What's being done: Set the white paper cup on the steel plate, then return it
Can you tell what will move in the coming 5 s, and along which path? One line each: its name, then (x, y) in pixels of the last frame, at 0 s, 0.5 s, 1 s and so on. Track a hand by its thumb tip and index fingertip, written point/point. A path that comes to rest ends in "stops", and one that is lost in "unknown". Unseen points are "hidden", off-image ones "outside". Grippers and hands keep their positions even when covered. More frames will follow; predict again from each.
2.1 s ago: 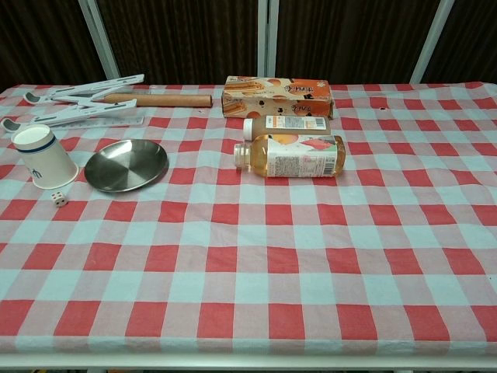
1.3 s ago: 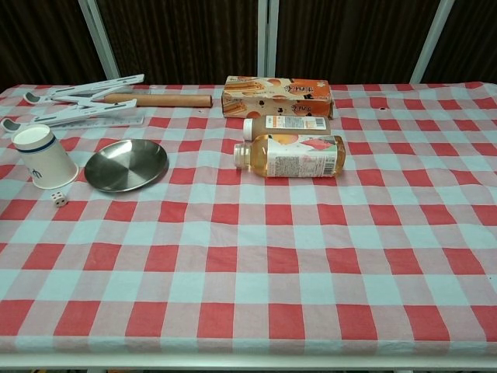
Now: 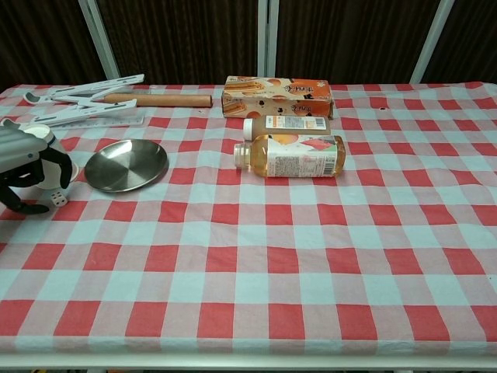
white paper cup: (47, 157) (47, 155) (46, 158) (46, 158) (46, 158) (46, 158) (46, 158) (45, 158) (61, 147) (99, 131) (115, 151)
white die: (59, 199) (58, 200) (76, 184) (112, 161) (115, 167) (115, 167) (115, 167) (115, 167) (115, 167) (115, 167) hidden
five-fingered robot hand: (48, 209)/(64, 187) (54, 205)/(62, 194) (73, 190)/(79, 177) (108, 165)/(117, 150) (94, 160)/(113, 131) (16, 141)/(17, 110) (30, 156)/(29, 110) (48, 157)/(46, 122) (65, 142)/(59, 116) (103, 126)/(100, 98) (122, 147)/(120, 121)

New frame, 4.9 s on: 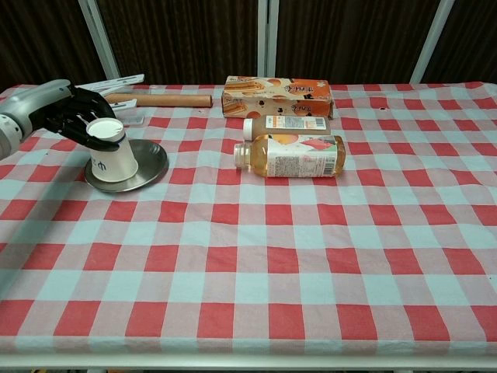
white paper cup: (111, 151) (132, 153) (129, 149) (117, 146) (130, 151) (134, 155) (120, 148) (117, 146) (127, 152) (125, 152) (106, 121)
five-fingered robot hand: (118, 147)/(116, 120) (139, 150)/(137, 122) (135, 145)/(130, 117) (124, 141)/(118, 115) (136, 147)/(132, 120) (140, 152)/(137, 124) (125, 145)/(121, 118) (123, 142)/(119, 115) (133, 148)/(131, 121) (131, 148)/(130, 120) (109, 116)/(103, 86)

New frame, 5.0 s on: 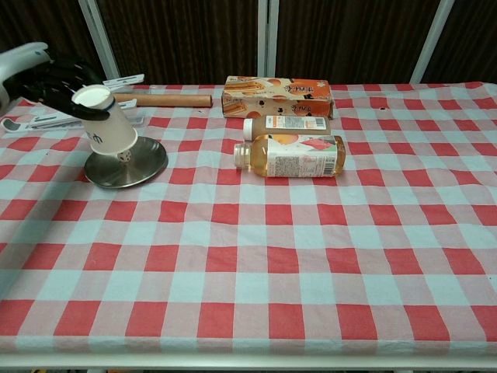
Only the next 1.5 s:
white paper cup: (106, 121) (39, 134) (51, 143) (50, 145)
five-fingered robot hand: (109, 116)/(103, 86) (46, 129)/(37, 102) (51, 131)/(47, 89) outside

